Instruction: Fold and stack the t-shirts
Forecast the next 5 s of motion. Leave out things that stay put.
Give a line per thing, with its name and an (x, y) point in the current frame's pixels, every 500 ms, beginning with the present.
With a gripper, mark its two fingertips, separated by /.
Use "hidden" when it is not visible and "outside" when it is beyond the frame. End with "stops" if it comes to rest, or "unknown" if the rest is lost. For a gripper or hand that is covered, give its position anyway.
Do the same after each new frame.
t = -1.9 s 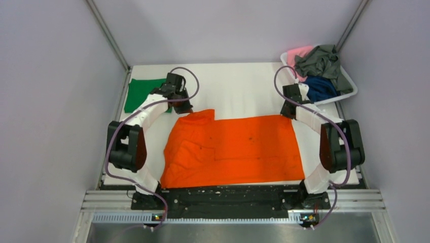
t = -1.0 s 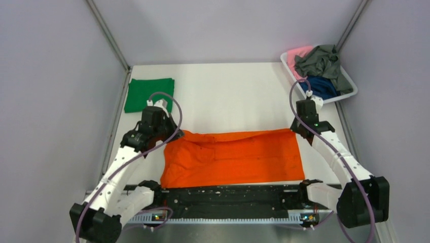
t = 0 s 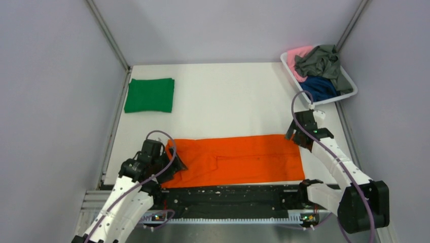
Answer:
orange t-shirt: (232, 160) (232, 160) (235, 142) (236, 128) (236, 125) (236, 125) (236, 125) (236, 125) (236, 128) (236, 118) (236, 110)
robot's left gripper: (173, 178)/(187, 169) (187, 161)/(200, 150) (196, 127)/(209, 117) (230, 84)/(237, 72) (234, 81)/(241, 68) (223, 85)/(237, 79) (205, 169)/(217, 166) (217, 176)/(222, 175) (219, 178)/(219, 178) (227, 153)/(227, 153) (223, 122)/(223, 122)
robot's right gripper: (292, 137)/(309, 145) (265, 135)/(281, 140) (258, 140)/(274, 143) (234, 166)/(248, 163) (236, 160)/(251, 157) (248, 153)/(265, 154) (258, 174)/(269, 176) (256, 173)/(262, 174) (258, 179)/(258, 180) (252, 160)/(252, 160) (254, 124)/(254, 124)

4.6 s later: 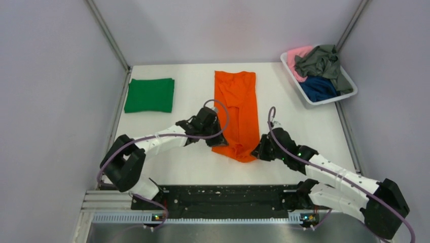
orange t-shirt: (236, 116) (236, 109) (236, 107) (236, 105) (236, 105) (236, 105) (236, 105) (236, 105) (236, 113) (235, 122) (234, 122)
robot's left gripper: (227, 144)/(227, 144) (223, 118)/(223, 118) (220, 112)/(220, 112) (219, 111)/(219, 110) (211, 106)/(226, 101) (203, 130)/(219, 124) (213, 135)/(218, 133) (217, 135)/(217, 135) (214, 164)/(214, 164) (216, 145)/(216, 145) (210, 110)/(210, 110)
robot's right gripper: (252, 152)/(252, 152) (255, 121)/(256, 121) (256, 111)/(256, 111) (254, 110)/(254, 110) (247, 99)/(263, 103) (252, 126)/(268, 129) (256, 134)/(263, 137) (257, 136)/(257, 136) (258, 161)/(258, 161) (255, 146)/(256, 146) (257, 115)/(257, 115)

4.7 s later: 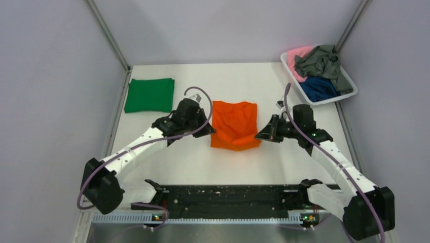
orange t-shirt: (234, 126) (234, 121) (233, 117) (234, 115) (234, 115) (235, 114) (221, 108) (186, 93) (163, 85) (156, 88) (154, 93)
robot's left gripper: (214, 131)/(214, 131) (211, 106)/(211, 106) (213, 100)/(213, 100) (209, 101)/(222, 94) (207, 107)/(221, 101) (218, 113)/(222, 112) (206, 106)/(206, 106) (168, 85)/(168, 85) (157, 72)/(157, 72) (148, 75)/(148, 75) (141, 87)/(141, 87)
robot's right gripper: (255, 136)/(255, 136) (257, 110)/(257, 110) (257, 103)/(257, 103) (254, 100)/(259, 104) (259, 96)/(272, 101) (266, 108)/(280, 110) (269, 109)/(285, 111) (272, 108)/(289, 111) (274, 108)/(291, 111) stops

